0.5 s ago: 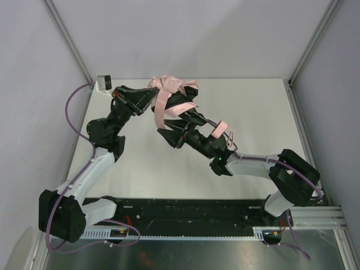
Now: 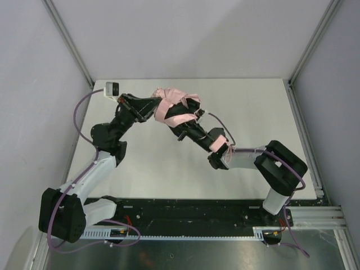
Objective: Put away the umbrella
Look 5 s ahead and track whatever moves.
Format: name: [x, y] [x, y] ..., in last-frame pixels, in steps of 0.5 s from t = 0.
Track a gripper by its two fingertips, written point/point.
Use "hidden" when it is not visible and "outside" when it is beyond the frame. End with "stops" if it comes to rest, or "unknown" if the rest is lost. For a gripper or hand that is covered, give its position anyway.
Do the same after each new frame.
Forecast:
pink and black folded umbrella: [182, 113] [183, 122] [185, 132] [184, 138] [184, 144] [183, 152] [181, 167] [178, 179] [177, 166] [178, 125] [177, 118]
robot's left gripper: [162, 97]/[161, 97] [170, 114]/[169, 113] [170, 118]/[171, 117] [171, 120]/[172, 119] [171, 127]/[172, 125] [173, 128]/[175, 126] [172, 143]/[174, 141] [163, 165]/[166, 164] [167, 149]/[169, 148] [164, 115]/[166, 114] [172, 105]/[174, 106]
robot's right gripper: [164, 117]/[164, 117] [190, 102]/[190, 102] [184, 109]/[184, 109] [172, 120]/[172, 120] [170, 129]/[170, 129] [171, 132]/[171, 132] [171, 148]/[171, 148] [167, 172]/[167, 172] [167, 189]/[163, 181] [199, 122]/[218, 108] [218, 119]/[231, 118]

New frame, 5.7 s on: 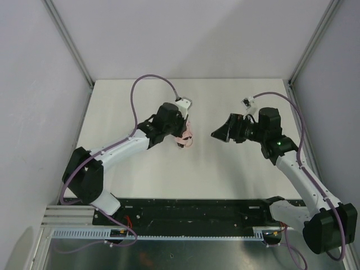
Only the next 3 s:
pink and black folded umbrella: [184, 135] [198, 157] [196, 166] [210, 142] [228, 117] [239, 112] [239, 114]
robot's left gripper: [183, 128]/[186, 129] [193, 147]/[194, 149] [190, 152]/[190, 154] [152, 111]/[166, 120] [158, 125]/[172, 133] [160, 128]/[173, 137] [156, 130]/[170, 137]
robot's right gripper: [212, 134]/[223, 134] [195, 154]/[201, 144] [186, 164]/[185, 161] [190, 144]/[191, 142] [228, 106]/[230, 109] [241, 98]/[250, 107] [239, 105]/[258, 109]

